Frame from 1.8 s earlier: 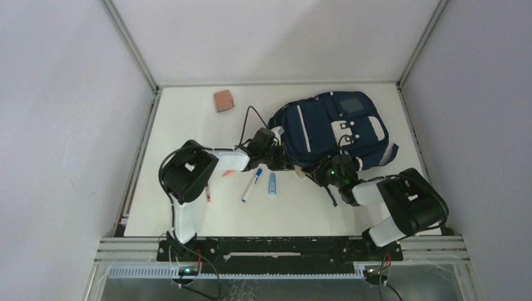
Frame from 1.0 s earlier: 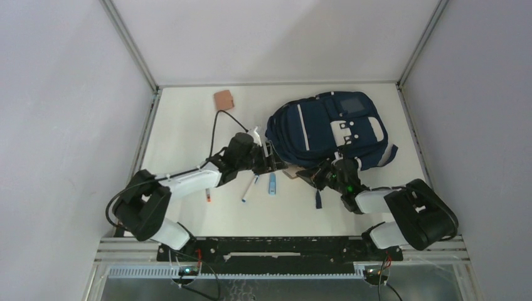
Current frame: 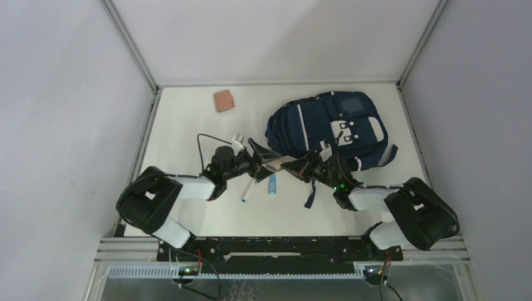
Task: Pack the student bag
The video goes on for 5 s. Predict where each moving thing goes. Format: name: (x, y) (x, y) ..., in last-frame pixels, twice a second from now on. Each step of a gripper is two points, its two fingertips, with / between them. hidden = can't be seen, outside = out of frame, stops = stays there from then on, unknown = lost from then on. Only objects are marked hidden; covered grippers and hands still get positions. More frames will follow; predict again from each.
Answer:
navy backpack: (327, 131) (327, 132) (327, 133) (327, 133) (327, 133) (328, 133) (328, 136) (321, 142) (317, 145) stops
thin beige notebook: (280, 164) (266, 158) (250, 152) (236, 147) (235, 153) (237, 154) (256, 145) (291, 135) hidden hidden hidden
robot's left gripper: (276, 169)/(281, 155) (276, 161)/(276, 160) (244, 143)/(245, 142) (235, 153)/(236, 153) (234, 160)/(235, 159) (236, 161)/(236, 160) (255, 150)/(256, 150) (297, 137)/(297, 136) (314, 135)/(316, 132) (303, 146)/(312, 139) (283, 154)/(301, 149)
robot's right gripper: (281, 165)/(281, 165) (281, 163)/(282, 165) (295, 123)/(306, 124) (279, 128)/(290, 127) (279, 127)/(287, 126) (286, 129)/(286, 129) (298, 117)/(298, 117) (295, 120)/(295, 120) (292, 119)/(292, 119) stops

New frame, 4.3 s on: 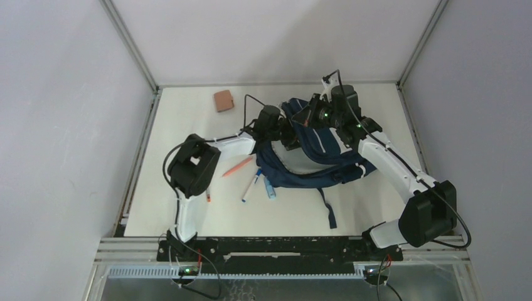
navy backpack: (315, 146) (315, 146) (314, 147) (314, 148) (311, 151) (310, 151) stops
brown wallet: (224, 101) (224, 101) (224, 101) (224, 101) (224, 101) (224, 101) (224, 101) (223, 103) (222, 121) (219, 146) (219, 147)
white marker with blue cap: (252, 185) (251, 185) (251, 185) (250, 185) (248, 190) (248, 190) (248, 190) (248, 190) (247, 191) (247, 194) (246, 197)
light blue highlighter: (269, 187) (268, 187) (268, 188) (266, 189) (263, 192) (263, 192) (263, 192) (263, 192) (263, 193) (261, 194) (260, 196)
robot's left gripper: (307, 144)/(315, 136) (289, 153)/(306, 147) (263, 156)/(283, 155) (212, 145)/(232, 137) (210, 110)/(229, 104) (214, 113)/(232, 107) (216, 111)/(231, 104) (220, 109)/(225, 106) (224, 128)/(226, 128) (208, 154)/(228, 150) (207, 149)/(229, 147)
robot's right gripper: (292, 118)/(292, 118) (291, 119)/(291, 119) (291, 121)/(291, 121) (289, 122)/(289, 122) (284, 126)/(284, 126) (282, 127)/(282, 127) (280, 128)/(280, 128) (280, 128)/(280, 128) (280, 129)/(280, 129) (278, 134)/(278, 134) (277, 136)/(277, 136)

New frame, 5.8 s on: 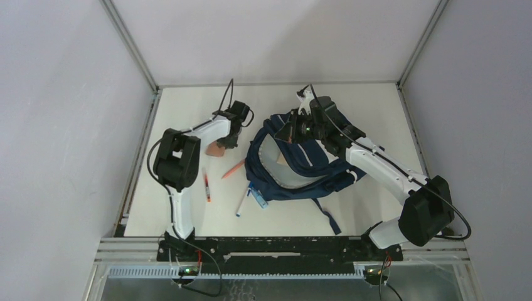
brown wallet: (216, 147) (218, 136) (259, 142) (280, 147) (285, 151) (290, 154) (293, 155) hidden hidden hidden hidden
robot's left gripper: (221, 147)/(224, 147) (222, 135)/(222, 135) (262, 150)/(262, 150) (288, 144)/(288, 144) (302, 153)/(305, 148) (286, 162)/(297, 154) (264, 171)/(279, 170) (222, 168)/(238, 163) (223, 180)/(240, 176) (223, 184)/(240, 180) (226, 183)/(242, 179)
robot's right gripper: (275, 136)/(275, 136) (276, 135)/(276, 135) (278, 133)/(278, 133) (281, 128)/(281, 128) (280, 129)/(280, 129) (282, 128)/(282, 128) (286, 128)/(286, 128) (264, 153)/(272, 149) (275, 152)/(285, 147) (269, 156)/(278, 151) (273, 154)/(273, 154)

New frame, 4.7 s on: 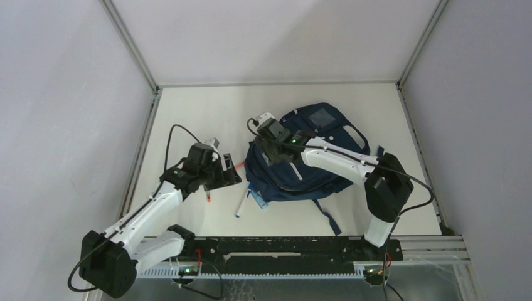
robot's left gripper: (223, 184)/(240, 180) (232, 182)/(249, 178) (255, 153)/(270, 149) (258, 141)/(272, 138) (266, 147)/(280, 144) (287, 145)/(298, 140) (292, 140)/(296, 137) (288, 136)/(288, 136) (287, 134)/(287, 134) (287, 134)/(287, 134) (299, 120)/(299, 120)
robot's right gripper: (268, 157)/(279, 151) (277, 150)/(277, 150) (300, 143)/(300, 143) (298, 142)/(298, 142) (295, 144)/(295, 144) (295, 144)/(295, 144) (297, 144)/(297, 144) (288, 150)/(301, 147) (291, 146)/(305, 142) (295, 146)/(295, 146) (303, 135)/(303, 135)

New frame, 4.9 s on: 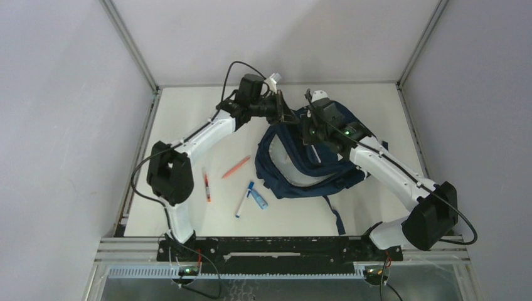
white marker with blue cap: (244, 199) (244, 199) (244, 199) (243, 196) (240, 192) (274, 155) (291, 140) (293, 141) hidden hidden hidden
robot's left gripper: (298, 121)/(298, 121) (259, 129)/(275, 127) (234, 185)/(253, 188) (240, 200)/(250, 202) (239, 191)/(239, 191) (280, 147)/(280, 147) (293, 140)/(293, 140) (293, 141)/(293, 141) (291, 142)/(296, 136) (279, 140)/(282, 137) (208, 189)/(221, 181)

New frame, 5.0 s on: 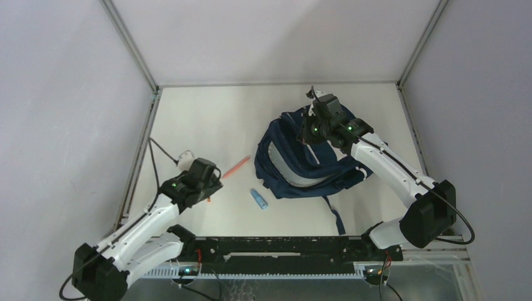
red and white pen: (206, 185) (206, 185) (204, 184) (230, 156) (273, 140) (288, 137) (298, 140) hidden hidden hidden hidden
robot's left gripper: (204, 191)/(217, 183) (196, 196)/(207, 190) (204, 186)/(204, 186) (227, 158)/(227, 158) (274, 146)/(274, 146) (288, 141)/(288, 141) (292, 140)/(296, 137) (269, 153)/(275, 151) (246, 194)/(261, 188) (253, 199)/(266, 195) (255, 202)/(262, 199)

